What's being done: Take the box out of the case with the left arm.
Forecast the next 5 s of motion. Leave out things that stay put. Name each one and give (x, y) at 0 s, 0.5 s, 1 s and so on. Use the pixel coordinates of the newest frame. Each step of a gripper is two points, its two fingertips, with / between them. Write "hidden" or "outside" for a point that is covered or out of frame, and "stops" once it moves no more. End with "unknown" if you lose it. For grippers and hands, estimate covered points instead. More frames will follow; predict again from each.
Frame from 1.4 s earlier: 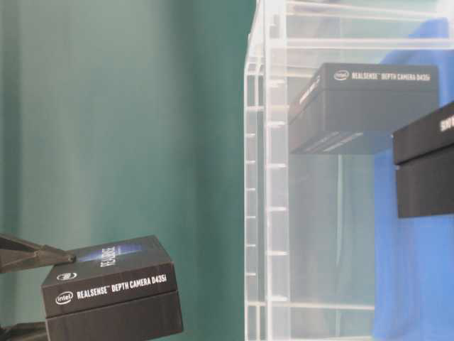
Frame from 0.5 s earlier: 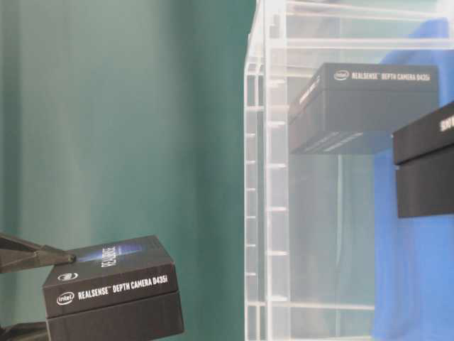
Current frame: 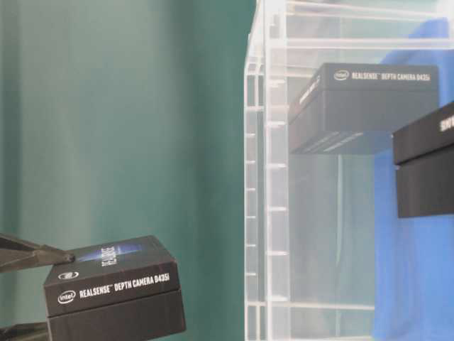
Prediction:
black RealSense camera box: (114, 291) (96, 298) (77, 306) (73, 316) (245, 319) (391, 323) (432, 323) (431, 307) stops
robot's left gripper: (76, 316)/(67, 262) (44, 340)/(32, 271) outside outside outside/(112, 310) outside/(336, 315) outside/(435, 337) outside/(438, 292) outside/(385, 286) outside/(159, 300) outside

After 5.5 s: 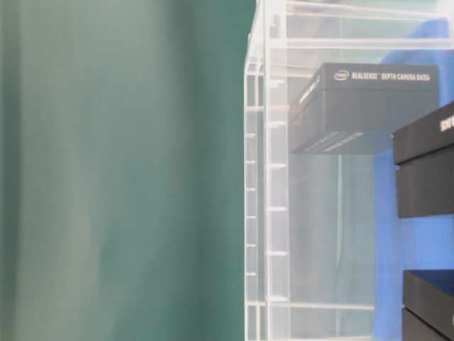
robot's left gripper: outside outside outside outside outside outside/(150, 275) (174, 217)/(157, 131) (211, 152)/(193, 64) (222, 138)/(204, 49) (221, 144)/(205, 56) (222, 145)/(206, 56)

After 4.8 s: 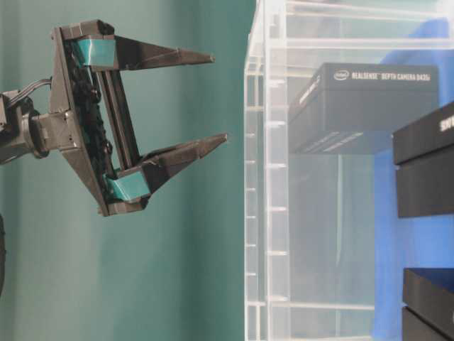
black RealSense camera box: (365, 109) (365, 109) (365, 109) (365, 109) (365, 111) (365, 115) (365, 118) (356, 115) (344, 108) (265, 107) (182, 107)
robot's left gripper: (222, 145)/(206, 56) (222, 145)/(206, 57) (231, 145)/(216, 57) (256, 151)/(243, 63) (292, 161)/(282, 79) (327, 165)/(318, 84) (346, 172)/(338, 92) (333, 146)/(325, 94) (321, 140)/(312, 89) (238, 129)/(226, 78) (140, 133)/(125, 81)

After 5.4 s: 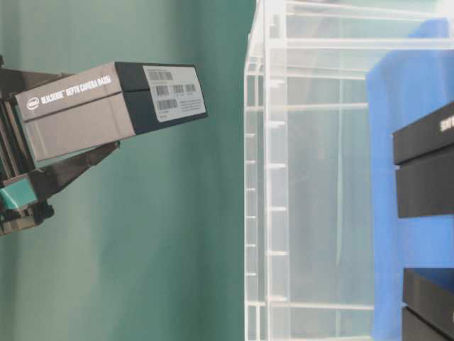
black RealSense camera box: (111, 106) (112, 107) (113, 108) (114, 108) (108, 100) (97, 75) (94, 57) (116, 53) (244, 42) (385, 34) (400, 31)
robot's left gripper: (111, 140)/(94, 88) (110, 141)/(94, 89) (111, 141)/(94, 89) (112, 142)/(95, 90) (110, 139)/(93, 86) (85, 118)/(64, 51) (22, 108)/outside (31, 109)/(1, 5) (246, 79)/outside (412, 60)/outside (422, 58)/outside

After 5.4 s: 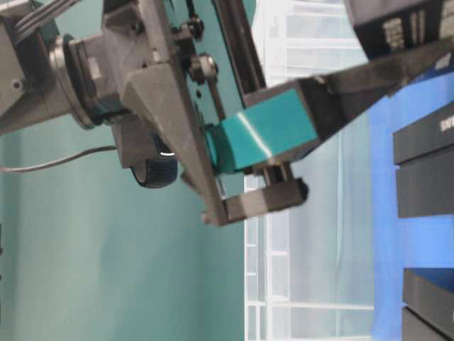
black RealSense camera box: (411, 28) (423, 24) (441, 20) stops
robot's left gripper: (421, 38)/outside (441, 72)/outside (434, 72)/outside (253, 17)/outside (149, 52)/outside (162, 98)/outside outside/(50, 211) outside outside outside outside

